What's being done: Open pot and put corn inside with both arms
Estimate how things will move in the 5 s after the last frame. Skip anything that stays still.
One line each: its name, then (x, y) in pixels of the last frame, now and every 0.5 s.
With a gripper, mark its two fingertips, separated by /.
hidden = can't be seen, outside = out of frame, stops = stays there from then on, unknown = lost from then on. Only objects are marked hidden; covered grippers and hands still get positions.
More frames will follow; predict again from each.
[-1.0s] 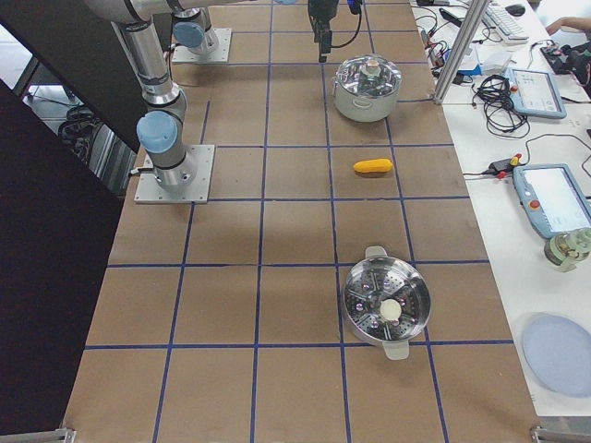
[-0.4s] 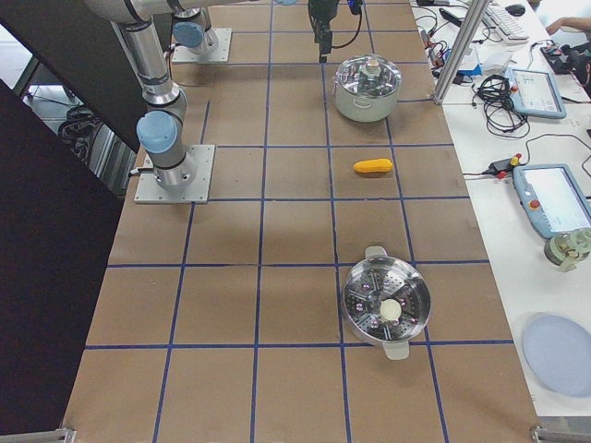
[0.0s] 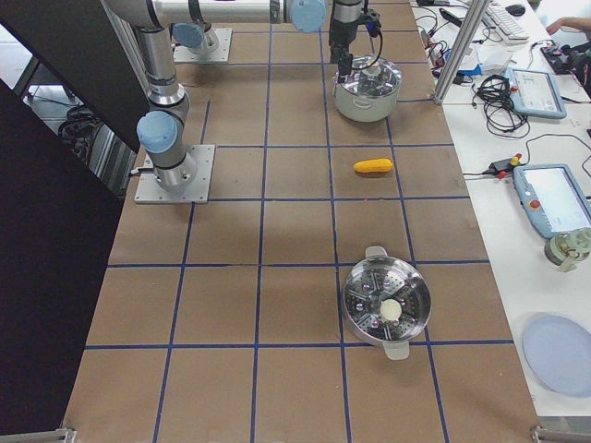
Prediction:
yellow corn cob: (373, 166) (373, 166) (374, 166) (374, 165) (363, 134) (358, 127) (357, 114) (364, 92) (370, 75) (373, 85) (374, 92)
glass pot lid: (368, 74) (368, 74) (368, 74) (368, 74) (368, 74) (368, 74) (368, 74) hidden hidden (344, 44) (344, 44)
left gripper: (343, 82)/(345, 72) (373, 137)/(378, 126) (374, 154)/(378, 144) (375, 170)/(378, 162) (364, 142)/(368, 131) (359, 134)/(363, 124) (358, 121)/(362, 111) (365, 98)/(367, 88) (371, 80)/(373, 71) stops
right gripper: outside (353, 21)/(354, 12) (364, 46)/(365, 36) (376, 72)/(375, 59) (372, 67)/(372, 59) (372, 67)/(372, 60) (369, 61)/(369, 54) (361, 46)/(361, 40) (353, 36)/(353, 29) (348, 40)/(348, 34) (348, 41)/(348, 34)

